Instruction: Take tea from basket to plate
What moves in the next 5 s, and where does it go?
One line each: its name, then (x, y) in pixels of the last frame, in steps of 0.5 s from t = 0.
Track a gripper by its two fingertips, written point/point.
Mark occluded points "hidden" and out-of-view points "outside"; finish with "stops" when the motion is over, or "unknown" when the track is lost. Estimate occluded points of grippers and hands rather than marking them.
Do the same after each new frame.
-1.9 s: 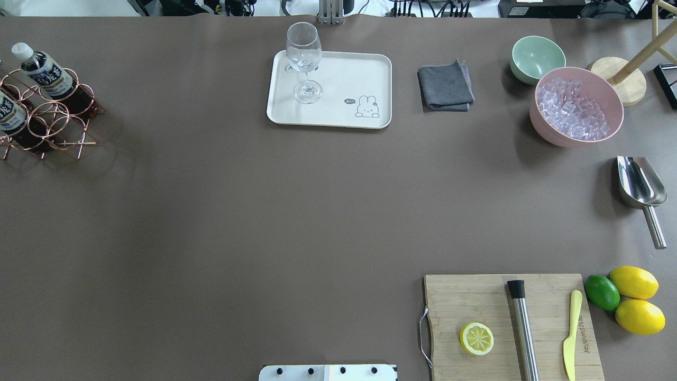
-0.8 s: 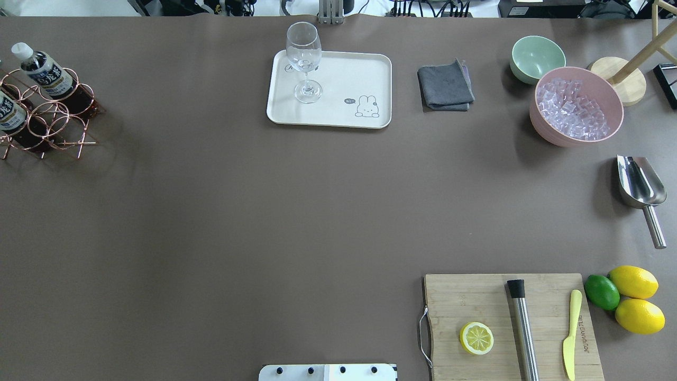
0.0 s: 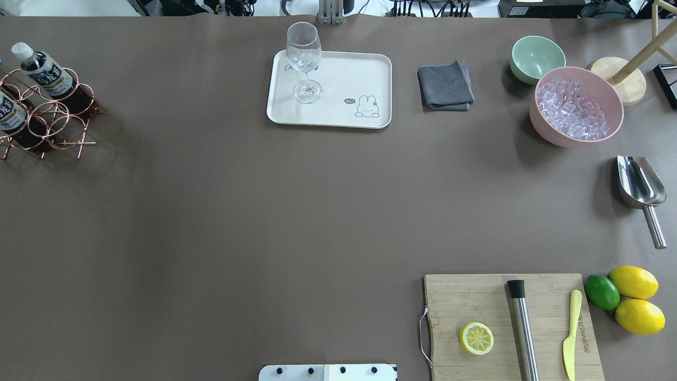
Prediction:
copper wire basket: (32, 108) (31, 111) (39, 102) (71, 100) (148, 109) (225, 145) (275, 175) (291, 184) (306, 193) (309, 198) (309, 199)
tea bottle with white cap: (58, 83) (56, 85) (65, 72) (103, 68) (193, 81) (269, 116) (317, 144) (332, 155) (347, 166) (349, 171) (349, 173)
tea bottle with white cap: (14, 119) (12, 122) (19, 112) (54, 109) (140, 122) (220, 158) (272, 188) (288, 198) (304, 208) (307, 216) (307, 218)
tea bottle with white cap: hidden hidden hidden hidden (125, 81) (183, 118) (233, 149) (247, 159) (261, 169) (264, 175) (263, 177)
robot's left gripper: outside outside outside outside (75, 19)/(74, 32) (199, 70)/(198, 83) (265, 111)/(266, 124) (298, 134)/(300, 147) (303, 146)/(304, 159) stops
robot's right gripper: outside outside outside outside (618, 106)/(655, 97) (570, 92)/(600, 76) (525, 82)/(554, 62) (431, 110)/(464, 87) (387, 132)/(422, 108) (359, 139)/(395, 116) (340, 155)/(378, 130)

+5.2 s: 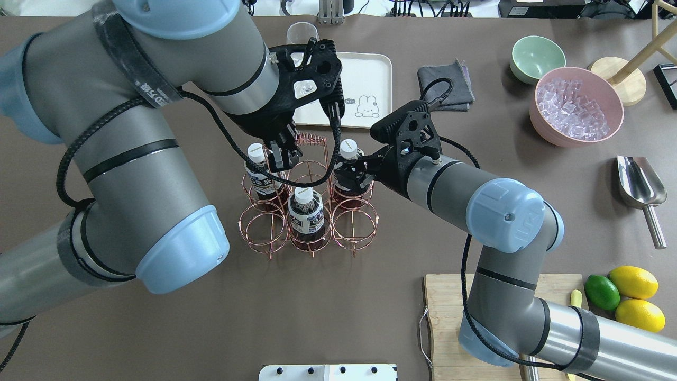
copper wire basket: (309, 199) (309, 199) (309, 199) (311, 198) (311, 198) (314, 197) (313, 197) (312, 194) (309, 176) (272, 145) (177, 107)
tea bottle with white cap: (349, 173) (349, 173) (349, 173) (349, 169) (351, 155) (353, 110) (370, 73) (414, 48) (417, 44) (377, 37) (365, 59)
tea bottle with white cap: (307, 218) (307, 218) (307, 218) (310, 216) (310, 216) (314, 212) (312, 212) (311, 209) (308, 195) (269, 160) (173, 122)
tea bottle with white cap: (263, 177) (263, 177) (263, 177) (263, 178) (263, 178) (263, 180) (262, 178) (262, 174) (264, 159) (226, 123) (131, 80)
robot's left gripper: (298, 147)/(299, 159) (297, 147)/(299, 159) (297, 146)/(299, 159) (297, 147)/(298, 159) (297, 147)/(298, 160) (297, 147)/(298, 160) (296, 146)/(298, 159) (296, 145)/(297, 157) (286, 128)/(288, 141) (233, 78)/(234, 91) (130, 32)/(130, 45)
robot's right gripper: (337, 158)/(375, 134) (335, 159)/(369, 135) (336, 158)/(354, 145) (335, 152)/(349, 143) (338, 134)/(353, 124) (341, 82)/(357, 73) (359, 35)/(376, 26) (414, 11)/(430, 2) (418, 13)/(432, 6) (371, 8)/(385, 2) (357, 31)/(370, 25)

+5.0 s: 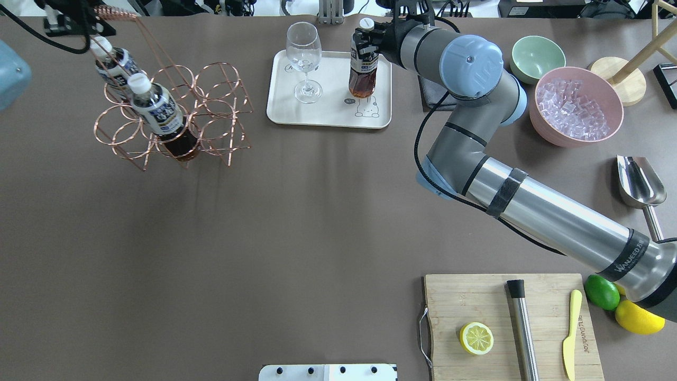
copper wire basket: (169, 104) (105, 84) (57, 94) (46, 88) (38, 96) (34, 87) (34, 91) (34, 93) (35, 94) (36, 93) (44, 96)
tea bottle with white cap: (165, 119) (95, 97) (36, 103) (25, 98) (18, 106) (17, 96) (17, 100) (17, 102) (18, 102) stops
tea bottle with white cap: (123, 76) (59, 52) (11, 64) (3, 66) (0, 74) (0, 72) (0, 74) (0, 74) (0, 74) (1, 73) (6, 72)
robot's left gripper: (121, 28)/(120, 42) (29, 9)/(27, 21) outside outside outside outside outside outside outside outside outside
robot's right gripper: (357, 32)/(370, 26) (355, 40)/(368, 34) (353, 44)/(372, 35) (350, 43)/(386, 27) (393, 34)/(437, 18) (472, 94)/(517, 83) (602, 144)/(650, 123) outside outside outside outside

